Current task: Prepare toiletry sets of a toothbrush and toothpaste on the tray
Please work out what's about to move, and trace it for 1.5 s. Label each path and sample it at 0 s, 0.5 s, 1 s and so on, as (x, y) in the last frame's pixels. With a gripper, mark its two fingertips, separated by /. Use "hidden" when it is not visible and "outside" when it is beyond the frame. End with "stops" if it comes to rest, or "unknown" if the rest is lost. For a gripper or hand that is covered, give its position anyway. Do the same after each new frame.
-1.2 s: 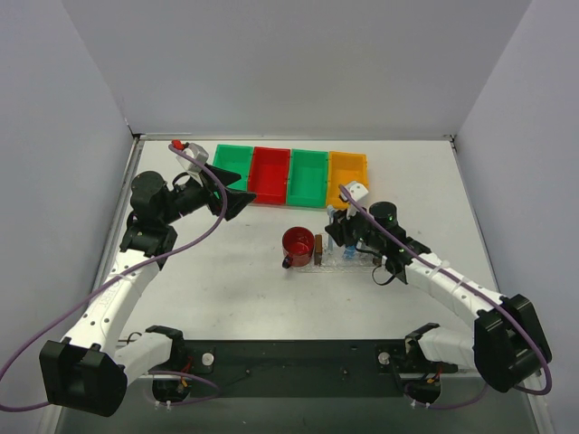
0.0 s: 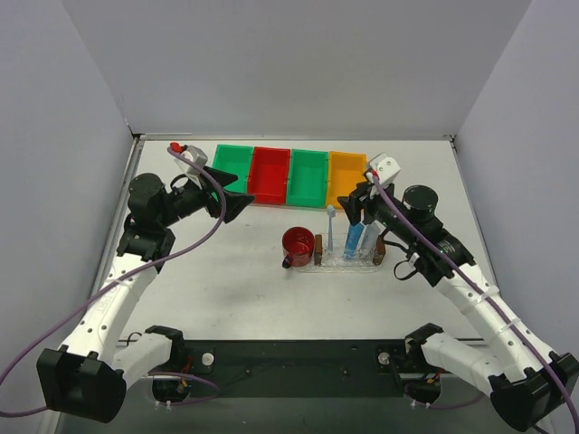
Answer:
robot's left gripper: (237, 176)/(254, 194) (215, 176)/(240, 192) (191, 180)/(221, 191) (183, 181)/(214, 189)
robot's right gripper: (339, 197)/(355, 185) (362, 194)/(396, 179) (393, 183)/(435, 177) (406, 189)/(450, 188)

